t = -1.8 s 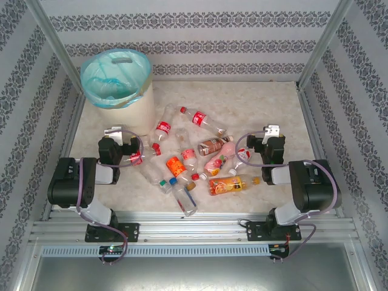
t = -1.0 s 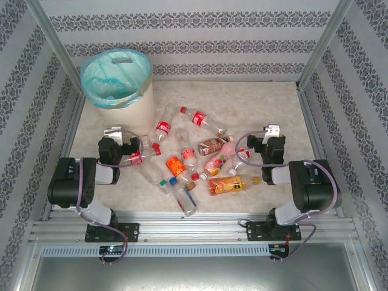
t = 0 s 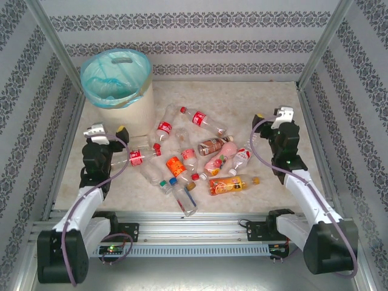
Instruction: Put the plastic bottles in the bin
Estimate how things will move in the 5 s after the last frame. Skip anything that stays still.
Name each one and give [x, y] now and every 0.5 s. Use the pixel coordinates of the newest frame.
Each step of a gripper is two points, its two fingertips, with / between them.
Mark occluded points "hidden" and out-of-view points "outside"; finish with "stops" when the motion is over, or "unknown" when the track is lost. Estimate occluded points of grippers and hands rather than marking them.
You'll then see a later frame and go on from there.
clear cola bottle with red cap: [204, 121] [204, 121] [204, 121] [204, 121] [204, 121] [206, 121] [207, 121] [216, 105] [211, 94] [204, 97] [199, 100]
robot's left gripper: [102, 129]/[122, 127] [113, 124]/[131, 124] [155, 106]/[174, 114] [174, 110]/[190, 117] [177, 115]/[194, 121] [176, 115]/[193, 121] [175, 116]/[192, 122] [179, 110]/[196, 117] [184, 85]/[199, 91] [197, 81]/[202, 87] [197, 85]/[202, 91]
robot's right gripper: [259, 115]/[279, 117] [223, 123]/[240, 120] [210, 119]/[224, 115] [206, 124]/[219, 119] [205, 129]/[217, 122] [208, 131]/[220, 123] [210, 132]/[219, 125] [220, 119]/[229, 115] [212, 113]/[220, 108] [201, 119]/[205, 112] [197, 123]/[200, 116]

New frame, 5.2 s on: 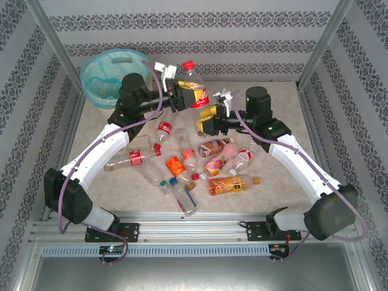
clear cola bottle with red cap: [198, 100] [178, 80] [113, 38] [124, 69] [133, 89] [133, 91] hidden hidden hidden hidden hidden
robot's left gripper: [197, 87]/[201, 92] [173, 69]/[182, 73] [103, 24]/[117, 25] [116, 59]/[128, 59] [116, 61]/[133, 61] [116, 61]/[133, 61] [120, 47]/[139, 50] [175, 72]/[192, 83] [195, 106]/[208, 117] stops
robot's right gripper: [196, 123]/[200, 116] [198, 116]/[206, 106] [204, 112]/[213, 100] [201, 119]/[210, 107] [200, 121]/[209, 109] [200, 122]/[209, 110] [211, 118]/[226, 113] [244, 131]/[260, 136] [247, 142]/[263, 151] [248, 142]/[263, 150] [251, 140]/[262, 148]

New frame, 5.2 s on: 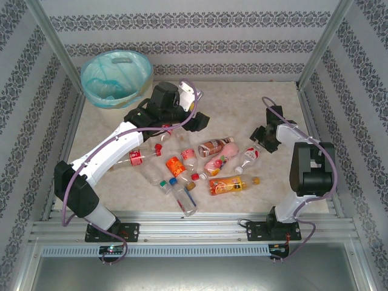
clear bottle with white cap: [253, 152] [260, 143] [264, 139] [266, 130] [244, 125] [224, 120] [213, 116] [207, 114] [202, 112] [196, 107] [183, 97]
robot's left gripper: [195, 107]/[208, 118] [195, 107]/[208, 118] [196, 105]/[210, 115] [200, 104]/[214, 114] [207, 104]/[220, 112] [197, 99]/[208, 104] [200, 105]/[203, 109] [202, 106]/[200, 110] [205, 105]/[200, 108] [206, 107]/[202, 109] [190, 91]/[189, 93]
robot's right gripper: [255, 140]/[265, 147] [264, 130]/[273, 138] [268, 124]/[277, 131] [271, 112]/[280, 119] [247, 104]/[256, 108] [220, 100]/[227, 101] [205, 101]/[212, 99] [199, 100]/[205, 97] [198, 96]/[204, 92] [197, 95]/[204, 91] [215, 91]/[231, 84]

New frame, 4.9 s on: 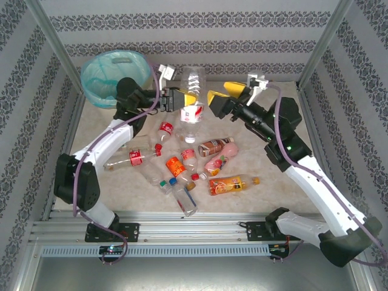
clear bottle with white cap: [192, 103] [146, 74] [118, 62] [119, 76] [120, 83] hidden hidden hidden hidden hidden hidden
robot's left gripper: [197, 98]/[195, 99] [141, 49]/[152, 54] [112, 62]/[124, 64] [116, 79]/[127, 80] [117, 82]/[128, 84] [113, 84]/[128, 85] [113, 84]/[129, 85] [112, 79]/[129, 80] [110, 65]/[129, 68] [155, 84]/[171, 96] [169, 105]/[182, 119]
robot's right gripper: [209, 93]/[224, 85] [220, 88]/[238, 84] [219, 90]/[236, 86] [219, 94]/[237, 91] [220, 96]/[237, 93] [218, 96]/[236, 93] [218, 96]/[235, 93] [216, 96]/[233, 93] [213, 104]/[231, 102] [215, 122]/[231, 122] [225, 145]/[241, 150]

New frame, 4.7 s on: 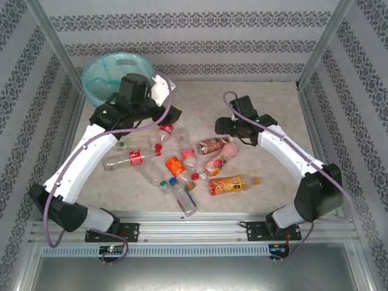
pink bottle: [220, 159] [220, 159] [220, 160] [220, 160] [222, 159] [222, 150] [222, 138] [221, 126] [216, 121] [213, 117] [204, 115]
robot's left gripper: [166, 97]/[179, 110] [169, 105]/[182, 119] [168, 106]/[181, 120] [168, 106]/[181, 120] [167, 106]/[180, 119] [169, 102]/[182, 116] [180, 104]/[193, 115] [189, 108]/[200, 118] [196, 106]/[204, 116] [198, 107]/[201, 120] [202, 111]/[202, 122]
robot's right gripper: [219, 127]/[236, 129] [224, 147]/[239, 153] [220, 148]/[235, 156] [220, 149]/[233, 156] [224, 148]/[235, 155] [230, 141]/[240, 148] [230, 126]/[240, 130] [222, 111]/[231, 111] [216, 107]/[223, 103] [214, 104]/[221, 96] [201, 103]/[206, 94]

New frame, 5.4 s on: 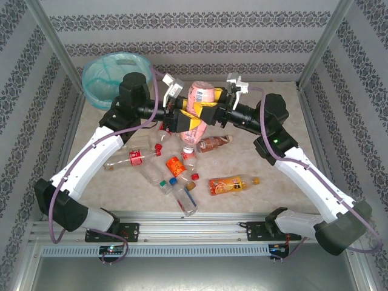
pink bottle: [196, 115] [196, 113] [186, 99] [149, 65] [110, 61] [111, 81] [115, 95] stops
robot's left gripper: [201, 112]/[200, 122] [200, 112]/[200, 119] [192, 100]/[195, 108] [136, 56]/[149, 60] [100, 60]/[113, 61] [103, 76]/[118, 78] [101, 74]/[121, 76] [102, 72]/[121, 73] [131, 61]/[151, 71] [184, 119]/[195, 137] [198, 135]/[205, 156]
robot's right gripper: [194, 104]/[200, 95] [198, 102]/[208, 88] [218, 94]/[235, 83] [223, 91]/[241, 84] [226, 93]/[243, 87] [227, 97]/[244, 91] [225, 97]/[242, 91] [222, 97]/[239, 92] [223, 111]/[242, 112] [241, 157]/[256, 166] [244, 175]/[255, 188]

